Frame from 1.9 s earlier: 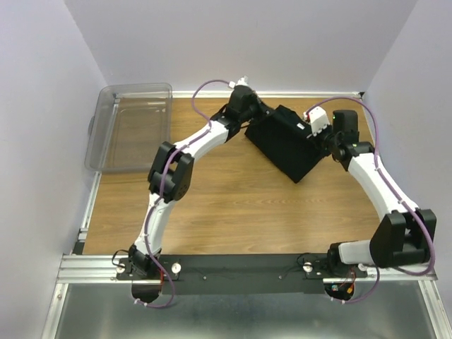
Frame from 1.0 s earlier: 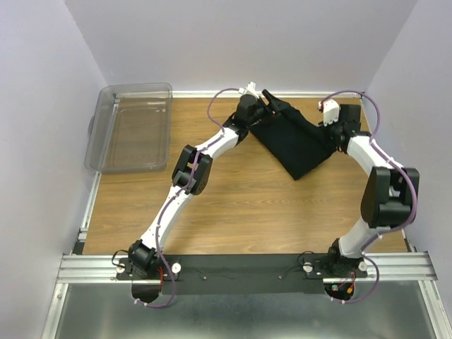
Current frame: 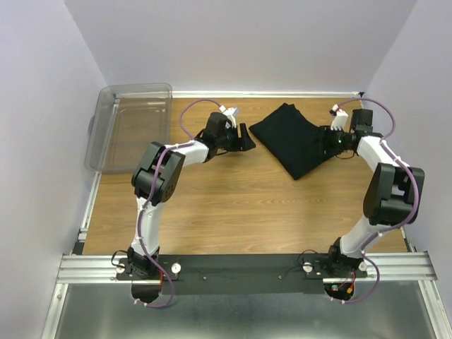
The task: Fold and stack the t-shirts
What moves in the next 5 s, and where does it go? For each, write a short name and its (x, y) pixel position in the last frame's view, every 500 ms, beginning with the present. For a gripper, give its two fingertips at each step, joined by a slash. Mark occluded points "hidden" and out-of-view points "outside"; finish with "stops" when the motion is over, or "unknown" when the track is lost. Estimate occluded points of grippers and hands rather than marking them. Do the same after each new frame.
black t-shirt: (293, 139) (293, 139) (299, 134) (311, 125) (320, 124) (320, 124) (319, 125) (310, 127) (301, 129) (296, 130) (295, 131)
robot's left gripper: (243, 144)/(256, 144) (219, 129)/(237, 132) (190, 139)/(209, 144) (184, 150)/(204, 154) (185, 151)/(205, 155) (179, 155)/(199, 159) (181, 160)/(200, 163) (185, 163)/(203, 166) (196, 169)/(213, 170) (227, 161)/(235, 159) (248, 141)/(257, 138)
robot's right gripper: (309, 151)/(319, 151) (309, 164)/(324, 173) (320, 158)/(320, 158) (350, 118)/(362, 120) (308, 116)/(326, 110) (282, 114)/(297, 110) (292, 115)/(292, 115) (292, 105)/(292, 105) (272, 130)/(272, 130) (268, 129)/(268, 129) (266, 133)/(266, 133)

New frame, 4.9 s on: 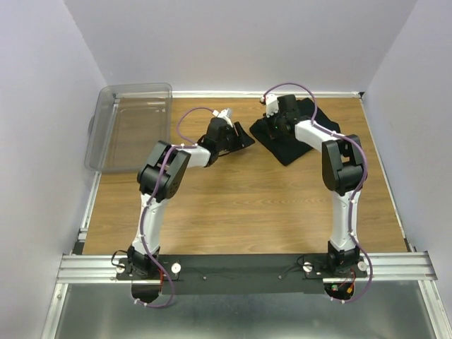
black t-shirt: (295, 131) (295, 131) (292, 131) (288, 132) (286, 134) (286, 134) (310, 131) (325, 130) (334, 130) (343, 131) (344, 129)
robot's left gripper: (247, 143)/(255, 139) (254, 132)/(258, 130) (253, 135)/(253, 135) (253, 134)/(253, 134) (230, 140)/(235, 136) (216, 136)/(221, 134) (203, 152)/(209, 151) (204, 160)/(210, 159) (202, 163)/(208, 161) (202, 165)/(208, 164) (201, 166)/(207, 165)
robot's right gripper: (266, 132)/(266, 132) (265, 135)/(265, 135) (264, 131)/(264, 131) (260, 135)/(260, 135) (252, 146)/(263, 138) (248, 148)/(257, 139) (272, 134)/(272, 134) (305, 126)/(311, 123) (283, 121)/(296, 116) (304, 141)/(317, 135) (312, 137)/(313, 136)

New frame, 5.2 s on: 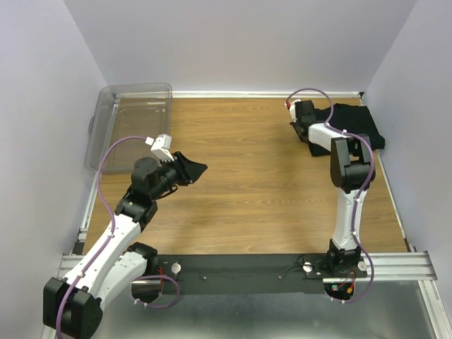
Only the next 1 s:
black t-shirt: (343, 129) (335, 126) (333, 126)
robot's left gripper: (201, 166)/(207, 165) (200, 167)/(207, 166) (154, 136)/(179, 137)
robot's right gripper: (309, 134)/(309, 134) (297, 127)/(303, 123) (304, 110)/(331, 102)

